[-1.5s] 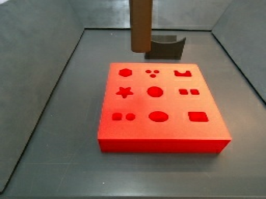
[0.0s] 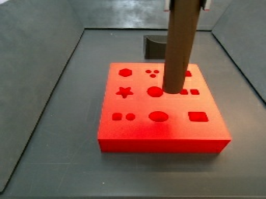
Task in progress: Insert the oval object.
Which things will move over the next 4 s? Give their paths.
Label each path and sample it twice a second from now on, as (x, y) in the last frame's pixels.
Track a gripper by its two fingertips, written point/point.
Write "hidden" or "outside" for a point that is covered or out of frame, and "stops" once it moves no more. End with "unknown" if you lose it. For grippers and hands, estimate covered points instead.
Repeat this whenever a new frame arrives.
brown oval peg: (180, 42) (178, 49) (172, 57) (155, 75) (171, 75) (169, 74) (165, 81) (165, 90) (170, 97)
gripper: (199, 5)/(166, 6) (197, 21)/(166, 21) (194, 27)/(165, 27) (171, 53)/(143, 51) (188, 52)/(159, 51) (187, 52)/(159, 50) (182, 60)/(155, 58) (178, 79)/(153, 77) (186, 88)/(162, 86)

